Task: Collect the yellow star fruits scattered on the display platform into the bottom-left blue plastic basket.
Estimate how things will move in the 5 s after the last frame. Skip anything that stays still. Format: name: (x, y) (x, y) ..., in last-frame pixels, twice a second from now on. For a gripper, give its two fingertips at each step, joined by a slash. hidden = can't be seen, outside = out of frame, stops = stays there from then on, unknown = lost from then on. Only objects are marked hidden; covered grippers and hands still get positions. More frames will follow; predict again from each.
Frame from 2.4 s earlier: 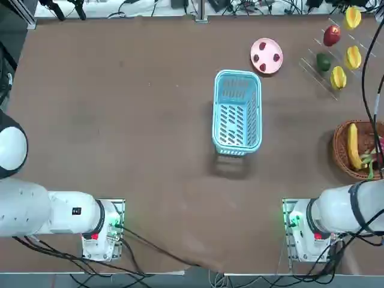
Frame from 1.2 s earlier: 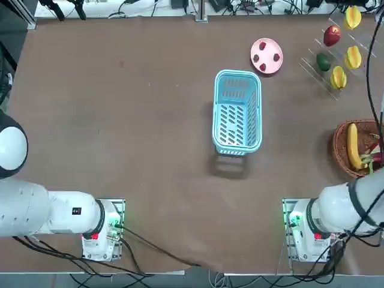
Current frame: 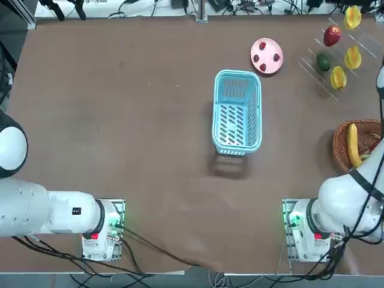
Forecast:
yellow star fruit: (352, 17) (352, 17) (352, 17) (352, 18) (352, 18) (351, 18) (351, 17) (352, 18) (361, 13) (344, 15) (292, 56)
right gripper: (359, 5)/(374, 8) (355, 8)/(371, 11) (352, 11)/(368, 13) (349, 13)/(366, 15) (347, 15)/(364, 16) (349, 15)/(361, 16) (352, 13)/(359, 15) (352, 15)/(359, 16) (361, 8)/(370, 9) (344, 8)/(352, 10) (290, 50)/(298, 51)

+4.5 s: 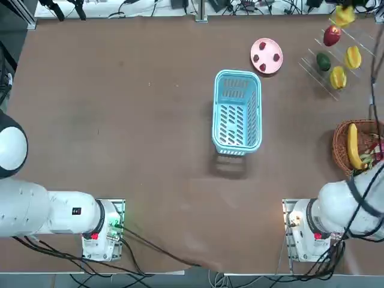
yellow star fruit: (344, 15) (292, 56) (256, 90) (239, 108) (225, 118) stops
right gripper: (344, 8)/(352, 10) (290, 50)/(298, 51) (253, 84)/(260, 86) (244, 89)/(255, 93) (267, 62)/(285, 67) (332, 45)/(352, 49) (362, 48)/(381, 49) (361, 55)/(379, 55) (356, 50)/(373, 50) (351, 49)/(368, 50) (347, 50)/(364, 51)

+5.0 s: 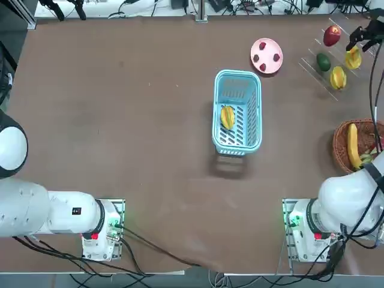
yellow star fruit: (353, 58) (353, 58) (353, 58) (352, 56) (340, 51) (328, 45) (316, 39) (260, 69) (242, 101) (236, 126) (237, 124)
right gripper: (347, 50)/(364, 51) (346, 52)/(362, 53) (347, 52)/(360, 53) (351, 50)/(358, 50) (339, 43)/(346, 44) (327, 36)/(335, 37) (316, 29)/(323, 31) (260, 59)/(266, 60) (241, 92)/(247, 94) (239, 90)/(254, 95) (266, 63)/(285, 68)

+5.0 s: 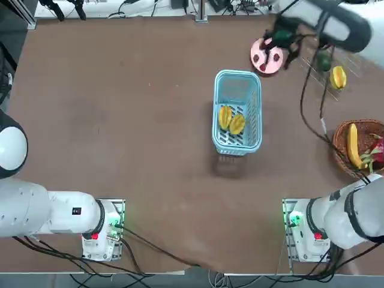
right gripper: (266, 63)/(285, 68) (317, 49)/(337, 52) (344, 55)/(364, 55) (353, 67)/(371, 67) (346, 76)/(363, 76) (342, 75)/(358, 75) (340, 75)/(355, 76) (338, 76)/(353, 77) (338, 76)/(351, 77) (339, 77)/(348, 77) (340, 76)/(347, 77)

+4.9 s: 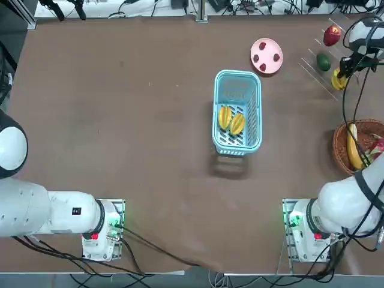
yellow star fruit: (339, 79) (341, 78) (334, 72) (299, 72) (253, 91) (241, 110) (241, 104) (239, 105) stops
right gripper: (339, 77)/(347, 77) (341, 75)/(349, 76) (333, 67)/(341, 68) (298, 65)/(305, 67) (250, 85)/(257, 88) (241, 92)/(251, 99) (262, 59)/(280, 68) (304, 34)/(323, 41) (347, 8)/(366, 14) (346, 9)/(365, 11) (345, 9)/(364, 7)

